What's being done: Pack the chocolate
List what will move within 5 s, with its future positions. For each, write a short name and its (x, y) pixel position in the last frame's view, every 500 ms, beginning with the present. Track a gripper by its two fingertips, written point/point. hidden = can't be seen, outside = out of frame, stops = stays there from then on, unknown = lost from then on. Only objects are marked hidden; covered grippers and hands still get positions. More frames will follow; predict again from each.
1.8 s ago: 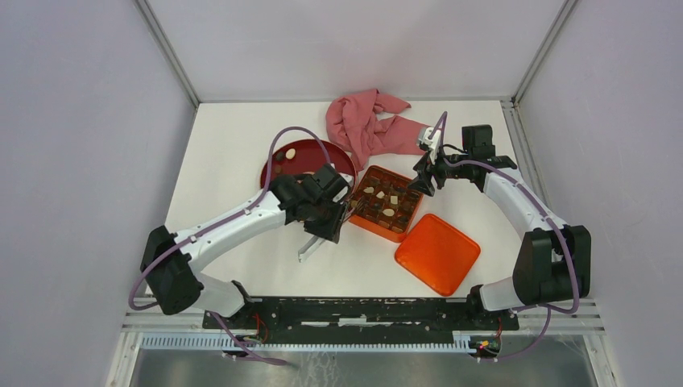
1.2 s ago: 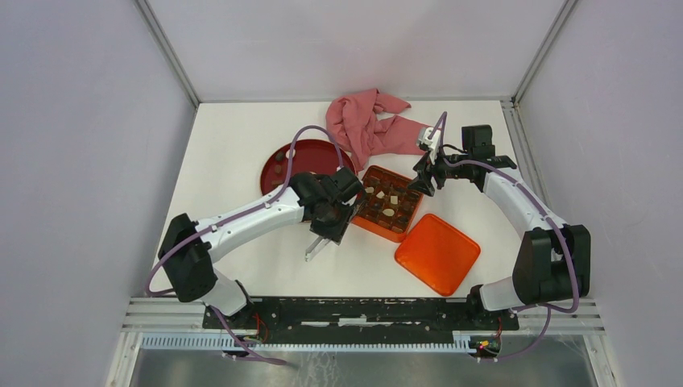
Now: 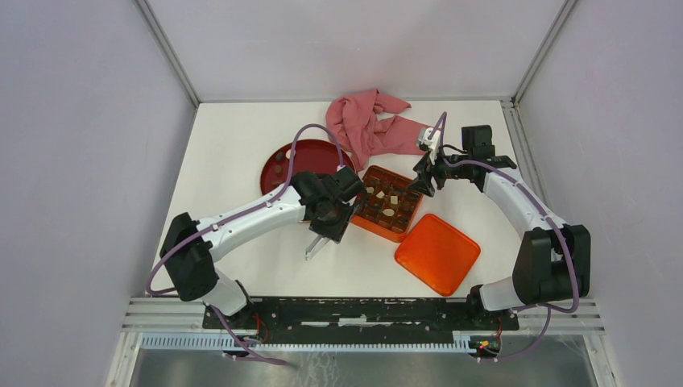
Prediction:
metal tongs: (334, 229) (327, 222) (303, 207) (275, 185) (281, 176) (280, 174) (280, 172) (281, 173) (281, 173) (281, 181) (297, 194)
white oval chocolate: (290, 154) (290, 154) (290, 154) (290, 154) (290, 154) (290, 154) (293, 153) (293, 153) (294, 154) (297, 159) (318, 168)
robot's left gripper: (327, 235)/(338, 240) (326, 235)/(338, 240) (296, 201)/(308, 202) (274, 199)/(284, 198) (277, 187)/(288, 187) (277, 183)/(288, 183) (279, 182)/(290, 182) (279, 183)/(289, 183) (280, 182)/(289, 182) (281, 188)/(290, 187) (292, 198)/(299, 198)

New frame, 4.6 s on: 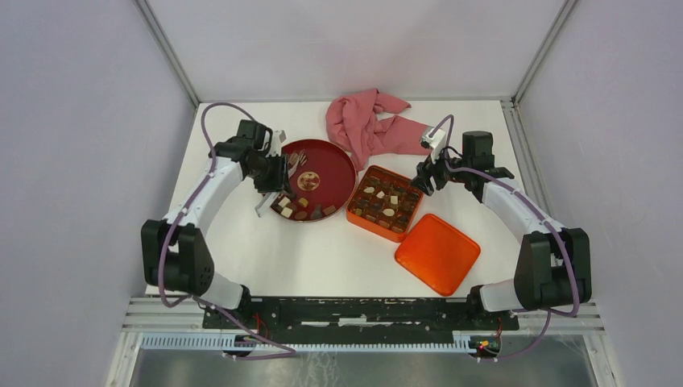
metal tongs: (281, 184) (303, 198) (325, 212) (343, 225) (343, 232) (343, 237) (342, 237) (341, 236) (306, 214) (294, 214) (291, 222)
white oval chocolate: (298, 160) (325, 171) (352, 181) (374, 191) (369, 203) (369, 212) stops
robot's left gripper: (282, 193)/(291, 193) (295, 199)/(302, 199) (326, 212)/(332, 214) (344, 235)/(351, 239) (341, 239)/(350, 243) (340, 243)/(349, 248) (337, 243)/(347, 248) (337, 241)/(347, 246) (309, 214)/(320, 216) (285, 228)/(298, 229) (284, 231)/(298, 233)

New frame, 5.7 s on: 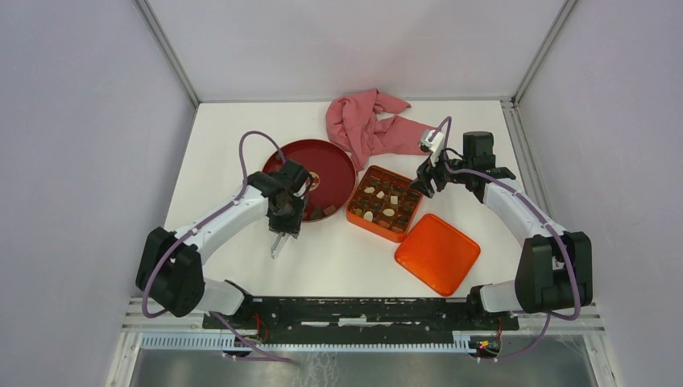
metal tongs: (289, 227) (291, 223) (293, 219) (306, 221) (335, 230) (348, 237) (351, 237) (347, 240) (347, 239) (347, 237) (348, 226)
caramel brown chocolate: (303, 202) (307, 195) (311, 188) (333, 188) (371, 199) (385, 212) (385, 211) (376, 216) (376, 216) (376, 216) (383, 223)
robot's left gripper: (286, 234)/(295, 235) (287, 230)/(293, 230) (289, 226)/(296, 227) (304, 224)/(310, 225) (336, 240)/(342, 243) (348, 247)/(354, 250) (352, 245)/(357, 248) (348, 247)/(355, 251) (347, 246)/(355, 250) (348, 245)/(355, 249) (348, 236)/(356, 239)

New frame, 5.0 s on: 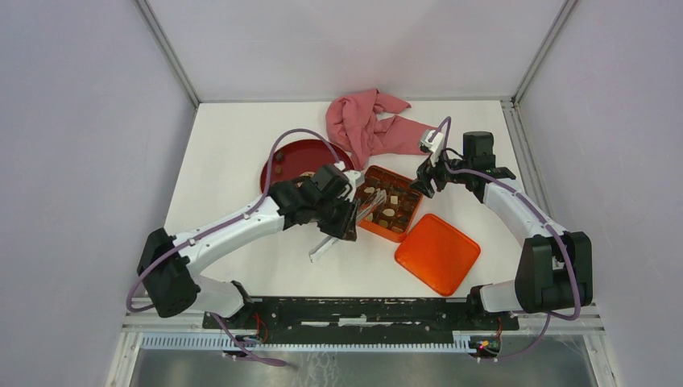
metal tongs: (348, 226) (333, 214) (333, 205) (312, 203) (302, 213) (292, 213) (283, 214) (279, 212) (279, 213) (281, 211) (284, 204)
robot's left gripper: (348, 235)/(355, 237) (339, 225)/(345, 225) (341, 217)/(345, 216) (318, 213)/(324, 213) (302, 222)/(313, 222) (276, 226)/(290, 227) (274, 222)/(287, 224) (272, 221)/(285, 223) (275, 222)/(287, 224) (277, 223)/(289, 224) (282, 223)/(292, 224)

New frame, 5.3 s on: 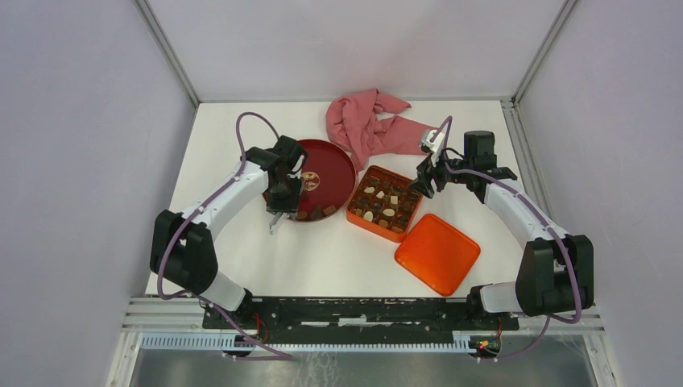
metal tongs: (287, 200) (296, 197) (340, 211) (360, 222) (366, 230) (367, 235) (366, 236) (364, 233) (311, 200) (246, 198) (240, 201)
dark chocolate piece: hidden (314, 174) (373, 188) (395, 200) (402, 209) (402, 215) (402, 220) stops
robot's left gripper: (283, 217)/(294, 218) (292, 210)/(302, 212) (336, 220)/(345, 223) (359, 233)/(368, 237) (363, 239)/(371, 243) (363, 244)/(372, 248) (362, 247)/(372, 252) (361, 243)/(370, 248) (328, 205)/(336, 207) (240, 194)/(246, 192) (235, 202)/(250, 194)
robot's right gripper: (408, 185)/(416, 168) (408, 185)/(416, 168) (409, 185)/(417, 168) (410, 184)/(419, 167) (411, 184)/(420, 167) (411, 184)/(420, 167) (411, 184)/(420, 167) (410, 184)/(420, 167) (427, 176)/(438, 162) stops

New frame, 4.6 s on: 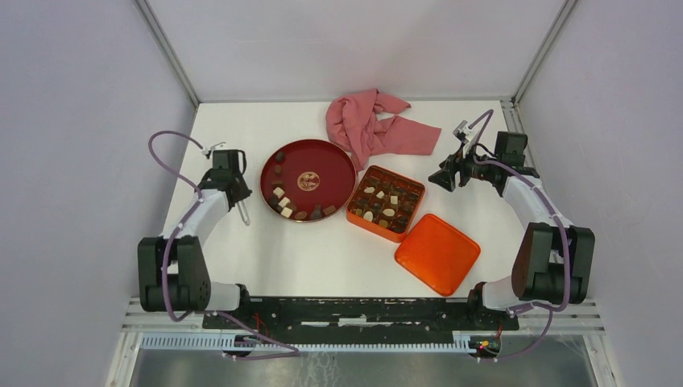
orange chocolate box: (385, 202) (385, 202) (385, 202) (385, 202) (386, 201) (395, 181) (401, 166) (399, 173) (393, 197) stops
white oval chocolate: (368, 216) (368, 216) (368, 216) (368, 216) (369, 215) (378, 197) (384, 182) (385, 192) (378, 213) stops
caramel brown chocolate: (383, 223) (383, 223) (383, 223) (383, 223) (383, 223) (393, 204) (400, 189) (399, 198) (392, 218) stops
dark chocolate piece: (400, 222) (400, 222) (400, 222) (400, 222) (401, 221) (412, 199) (420, 182) (418, 190) (410, 215) stops
robot's left gripper: (236, 195)/(242, 192) (235, 201)/(250, 192) (233, 179)/(254, 166) (253, 157)/(276, 155) (263, 171)/(286, 170) (262, 171)/(285, 170) (263, 170)/(286, 170) (270, 168)/(290, 168) (284, 176)/(302, 180) (323, 212)/(336, 218) (330, 216)/(345, 216)
robot's right gripper: (429, 177)/(439, 165) (428, 178)/(437, 165) (426, 180)/(438, 159) (396, 186)/(401, 166) (403, 183)/(407, 173) (407, 168)/(407, 168) (420, 135)/(420, 135) (418, 143)/(418, 143) (408, 172)/(409, 171) (423, 160)/(429, 148) (444, 229)/(451, 217)

